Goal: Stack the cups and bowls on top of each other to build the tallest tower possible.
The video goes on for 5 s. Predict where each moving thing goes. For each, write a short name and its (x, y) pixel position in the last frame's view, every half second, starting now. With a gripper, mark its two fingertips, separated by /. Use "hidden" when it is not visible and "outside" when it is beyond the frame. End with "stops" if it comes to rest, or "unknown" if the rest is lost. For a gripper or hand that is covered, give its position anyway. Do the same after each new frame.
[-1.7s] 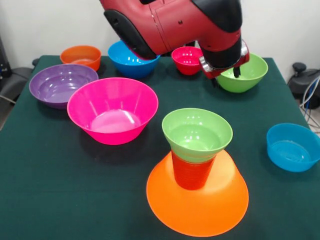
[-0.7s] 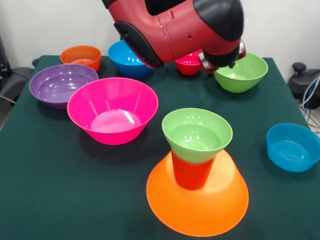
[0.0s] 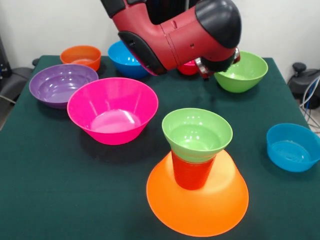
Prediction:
large green bowl: (241, 72) (240, 71) (240, 71) (241, 70) (243, 74) (240, 84) (220, 81) (207, 67) (187, 43) (176, 30) (171, 25)
gripper: (224, 72)/(211, 79) (226, 78)/(213, 85) (226, 83)/(217, 88) (222, 85)/(222, 85) (222, 86)/(222, 86) (209, 89)/(209, 89) (183, 81)/(183, 81) (169, 59)/(169, 59) (143, 34)/(143, 34) (133, 26)/(133, 26) (122, 20)/(122, 20)

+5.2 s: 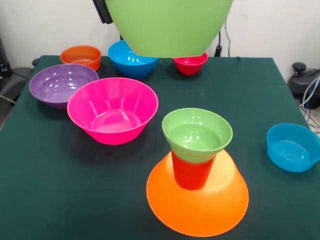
large green bowl: (169, 23) (163, 25) (162, 43) (163, 61) (170, 77) (177, 93) (188, 96) (191, 95) (199, 103) (214, 116) (218, 115)
gripper: (116, 18)/(116, 18) (101, 17)/(101, 17) (91, 33)/(91, 33) (95, 51)/(95, 51) (104, 66)/(104, 66) (114, 80)/(114, 80) (132, 85)/(132, 85) (137, 89)/(137, 89) (146, 97)/(146, 97) (158, 108)/(158, 108) (161, 108)/(161, 108)

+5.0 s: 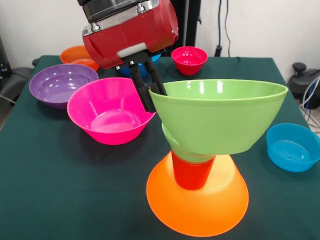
large green bowl: (218, 115) (214, 109) (223, 94) (219, 98) (205, 106) (196, 97) (193, 94) (194, 95) (194, 97) (194, 107) (199, 114)
gripper: (161, 108)/(161, 108) (161, 102)/(161, 102) (173, 89)/(173, 89) (168, 93)/(168, 93) (153, 101)/(153, 101) (145, 89)/(145, 89) (143, 88)/(143, 88) (144, 89)/(144, 89) (143, 91)/(143, 91) (141, 100)/(141, 100) (146, 106)/(146, 106)

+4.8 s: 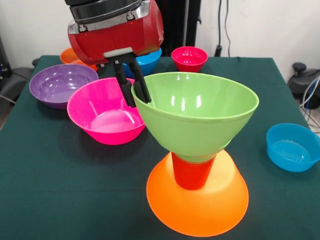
large green bowl: (194, 113) (205, 115) (209, 111) (214, 104) (217, 100) (218, 101) (217, 101) (217, 101) (217, 101) (216, 101) (210, 103)
gripper: (141, 104)/(141, 104) (153, 109)/(153, 109) (157, 110)/(157, 110) (164, 100)/(164, 100) (168, 97)/(168, 97) (169, 97)/(169, 97) (168, 97)/(168, 97) (168, 97)/(168, 97) (168, 97)/(168, 97) (166, 98)/(166, 98) (161, 99)/(161, 99)

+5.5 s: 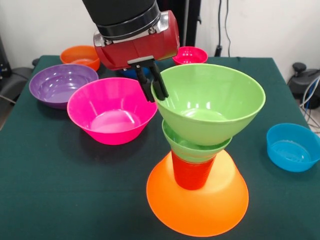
large green bowl: (208, 104) (209, 105) (208, 112) stops
gripper: (160, 99)/(160, 99) (161, 99)/(161, 99) (175, 97)/(149, 102) (175, 96)/(148, 101) (173, 90)/(145, 95) (164, 77)/(136, 82) (133, 56)/(105, 61) (87, 38)/(58, 42) (83, 31)/(55, 35) stops

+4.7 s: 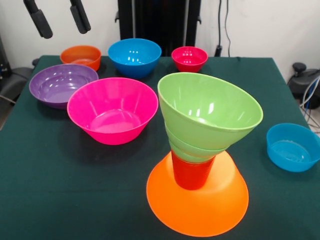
gripper: (82, 32)/(54, 35) (82, 33)/(55, 36) (88, 41)/(64, 43) (87, 55)/(65, 57) (84, 65)/(63, 66) (79, 66)/(59, 66) (77, 66)/(56, 66) (74, 67)/(53, 68) (75, 69)/(55, 69) stops

